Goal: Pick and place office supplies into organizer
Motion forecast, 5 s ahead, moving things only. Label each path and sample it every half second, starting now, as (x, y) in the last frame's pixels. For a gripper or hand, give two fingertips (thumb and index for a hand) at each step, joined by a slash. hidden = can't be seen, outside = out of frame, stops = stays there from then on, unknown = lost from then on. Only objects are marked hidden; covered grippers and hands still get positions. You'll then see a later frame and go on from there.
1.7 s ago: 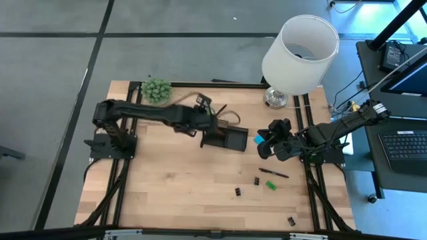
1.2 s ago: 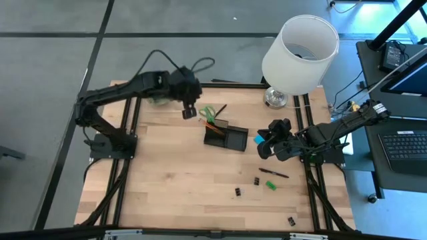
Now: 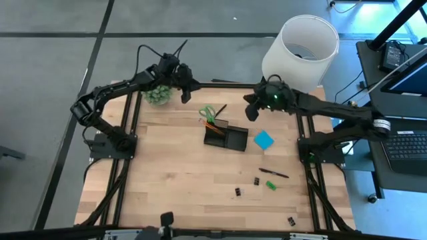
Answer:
hand on the right: outside outside outside (262, 237)/(264, 232) (252, 236)/(254, 229) (241, 234)/(243, 227) (241, 233)/(242, 224) (242, 234)/(244, 227) outside outside outside
robot's left gripper: (200, 84)/(201, 88) (201, 81)/(202, 84) (201, 81)/(202, 85) (201, 81)/(202, 85) (200, 84)/(201, 88) (200, 85)/(201, 88) (200, 85)/(201, 88) (200, 85)/(201, 88) (193, 91)/(194, 94) (198, 106)/(199, 110) (200, 109)/(201, 114)
robot's right gripper: (243, 98)/(244, 97) (235, 93)/(236, 92) (229, 91)/(230, 87) (231, 89)/(233, 83) (228, 102)/(228, 96) (223, 109)/(222, 103) (226, 112)/(224, 107) (226, 112)/(225, 109) (225, 113)/(225, 112) (223, 116)/(223, 115) (222, 115)/(221, 115)

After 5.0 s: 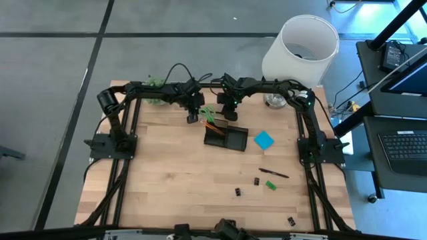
black pen: (213, 112) (212, 112) (212, 112) (206, 104) (198, 94) (195, 87) (208, 89) (211, 102) (215, 111) (219, 119) (216, 121)
robot's left gripper: (200, 109)/(201, 114) (201, 109)/(201, 115) (201, 110)/(201, 113) (198, 110)/(198, 111) (192, 101)/(192, 101) (185, 80)/(185, 81) (193, 80)/(193, 81) (197, 95)/(197, 95) (202, 105)/(202, 105) (207, 111)/(206, 111) (203, 114)/(203, 114)
robot's right gripper: (222, 115)/(221, 115) (220, 115)/(220, 114) (220, 115)/(220, 114) (221, 117)/(221, 114) (224, 114)/(226, 108) (224, 107)/(228, 103) (228, 110)/(232, 106) (228, 111)/(231, 106) (229, 115)/(233, 110) (232, 113)/(236, 108) (232, 110)/(236, 104)

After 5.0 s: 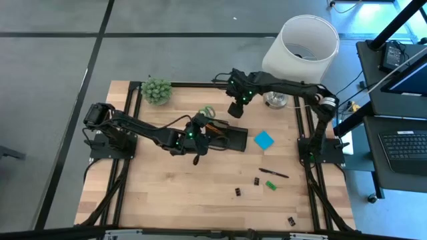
black pen: (216, 121) (215, 123) (213, 126) (212, 129) (213, 129) (213, 129) hidden hidden (213, 126) stops
robot's left gripper: (203, 114)/(203, 114) (201, 115)/(201, 115) (201, 115)/(201, 116) (203, 117)/(203, 118) (205, 115)/(203, 117) (209, 111)/(208, 114) (214, 129)/(214, 133) (202, 126)/(202, 130) (193, 133)/(193, 137) (192, 137)/(192, 141) (192, 137)/(192, 141)
robot's right gripper: (232, 110)/(236, 104) (238, 108)/(241, 100) (251, 117)/(253, 108) (252, 117)/(254, 109) (252, 117)/(254, 109) (252, 118)/(255, 110) (252, 131)/(252, 122) (243, 155)/(245, 152) (237, 183)/(241, 182) (238, 188)/(242, 187) (240, 192)/(244, 190)

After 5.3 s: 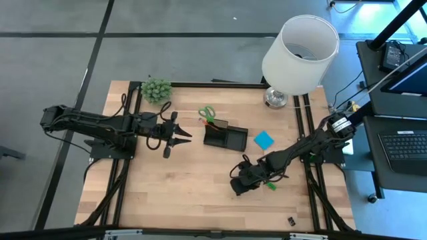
black binder clip: (238, 192) (229, 176) (220, 161) (211, 145) hidden hidden hidden hidden (222, 141) stops
robot's right gripper: (239, 192)/(243, 191) (238, 193)/(241, 192) (235, 190)/(235, 190) (218, 147)/(219, 147) (222, 141)/(222, 141) (221, 143)/(221, 142) (220, 145)/(223, 142) (233, 168)/(236, 164) (249, 179)/(253, 175) (250, 181)/(255, 178) (252, 182)/(256, 179)

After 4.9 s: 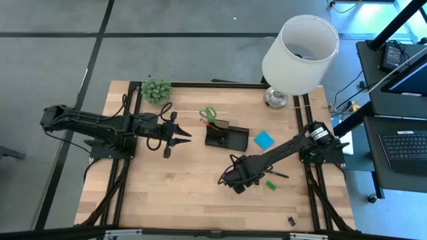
black binder clip: (257, 181) (257, 181) (257, 181) (257, 181) (257, 181) hidden hidden hidden hidden hidden (222, 139)
robot's right gripper: (251, 181)/(256, 178) (253, 183)/(257, 180) (254, 181)/(258, 178) (255, 182)/(260, 179) (256, 180)/(257, 179) (247, 180)/(247, 180) (217, 147)/(217, 147) (217, 137)/(217, 137) (217, 141)/(218, 140) (220, 143)/(225, 139) (241, 174)/(246, 169)

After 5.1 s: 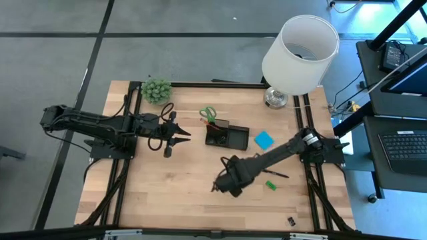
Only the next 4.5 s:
robot's right gripper: (245, 178)/(250, 173) (259, 184)/(265, 180) (267, 189)/(272, 185) (267, 189)/(275, 182) (267, 191)/(276, 183) (269, 193)/(276, 186) (271, 191)/(272, 189) (241, 188)/(242, 186) (218, 152)/(219, 150) (219, 141)/(219, 139)

